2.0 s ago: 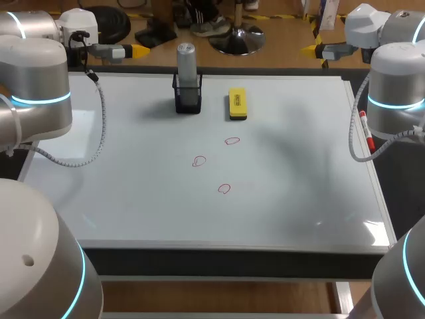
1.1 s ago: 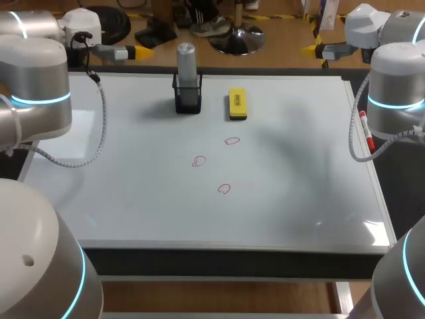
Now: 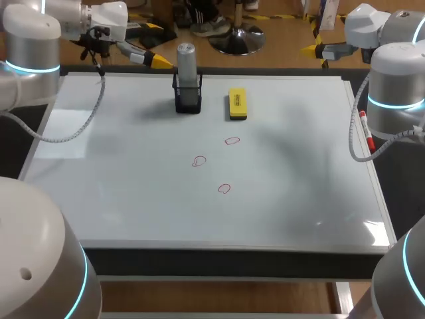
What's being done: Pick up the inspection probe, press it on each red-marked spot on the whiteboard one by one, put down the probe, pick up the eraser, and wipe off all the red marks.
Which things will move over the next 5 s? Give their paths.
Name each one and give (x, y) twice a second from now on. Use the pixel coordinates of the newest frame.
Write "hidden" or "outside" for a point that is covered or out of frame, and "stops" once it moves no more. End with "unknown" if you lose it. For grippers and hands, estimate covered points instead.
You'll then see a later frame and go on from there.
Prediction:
grey cylindrical probe: (187, 74) (187, 74) (187, 74) (187, 74) (187, 74) (187, 74) (186, 68) (184, 53) (177, 41) (156, 40) (129, 54)
robot's left gripper: (168, 46) (176, 52) (187, 57) (193, 61) (197, 62) (197, 62) (196, 55) (194, 38) (188, 22) (163, 21) (129, 36)

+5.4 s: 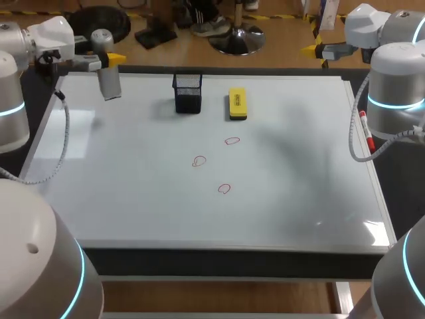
grey cylindrical probe: (107, 64) (100, 73) stops
robot's left gripper: (113, 49) (106, 57) stops
robot's right gripper: (321, 36) (321, 36) (321, 36) (306, 47) (287, 59) (274, 70) (271, 74) (270, 74) (252, 95) (242, 100) (241, 102)

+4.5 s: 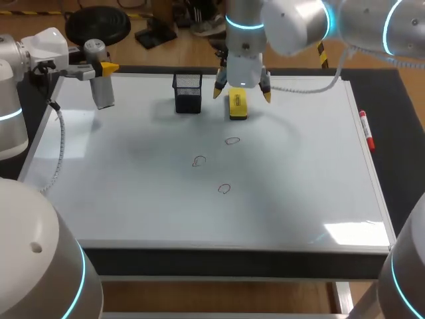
grey cylindrical probe: (100, 74) (100, 74) (100, 74) (100, 74) (100, 74) (100, 74) (100, 74) (101, 75) (103, 77) (110, 88) (129, 107)
yellow whiteboard eraser: (238, 104) (238, 104) (239, 104) (253, 102) (275, 100) (303, 106) (315, 114) (320, 118) stops
robot's left gripper: (106, 57) (106, 57) (106, 57) (106, 57) (106, 57) (106, 57) (106, 57) (106, 57) (106, 57) (117, 72) (136, 94)
robot's right gripper: (242, 100) (241, 102) (240, 102) (246, 97) (274, 92) (306, 103) (322, 114) stops

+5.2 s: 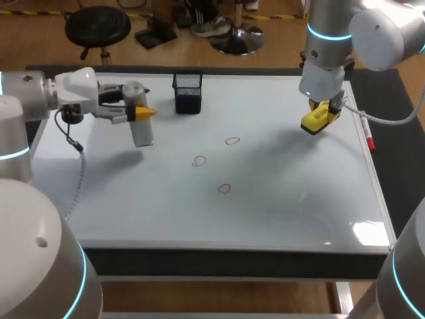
grey cylindrical probe: (138, 114) (168, 122) (188, 126) (195, 131) (196, 132) (196, 132) (193, 129) (174, 129) (144, 132) (116, 135) (93, 139)
robot's left gripper: (147, 99) (178, 109) (201, 115) (205, 118) (206, 121) (207, 121) (205, 118) (185, 112) (153, 112) (121, 118) (97, 123)

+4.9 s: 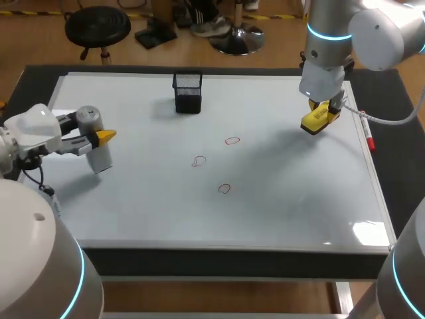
yellow whiteboard eraser: (320, 118) (320, 118) (308, 123) (291, 130) (260, 142) (245, 144) (229, 146) (211, 150) (193, 154) (185, 158) (192, 159)
robot's right gripper: (323, 115) (323, 115) (321, 115) (292, 127) (256, 137) (234, 141) (232, 142) (210, 152) (186, 151) (185, 154) (191, 156)

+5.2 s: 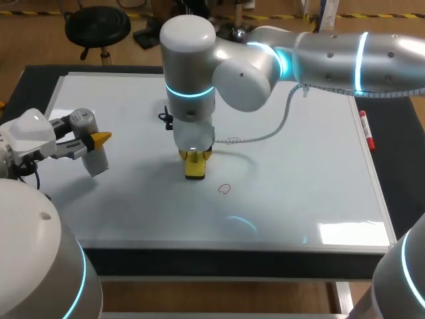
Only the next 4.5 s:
grey cylindrical probe: (90, 142) (90, 142) (90, 142) (90, 142) (90, 142) (90, 142) (90, 142) (91, 141) (121, 128) (159, 112)
yellow whiteboard eraser: (195, 160) (211, 162) (232, 150) (257, 140) (298, 136) (326, 136) (331, 136) stops
robot's left gripper: (95, 124) (95, 124) (95, 124) (95, 124) (95, 124) (95, 124) (95, 124) (95, 124) (123, 108) (165, 95)
robot's right gripper: (197, 157) (211, 159) (222, 146) (260, 135) (304, 133) (330, 134) stops

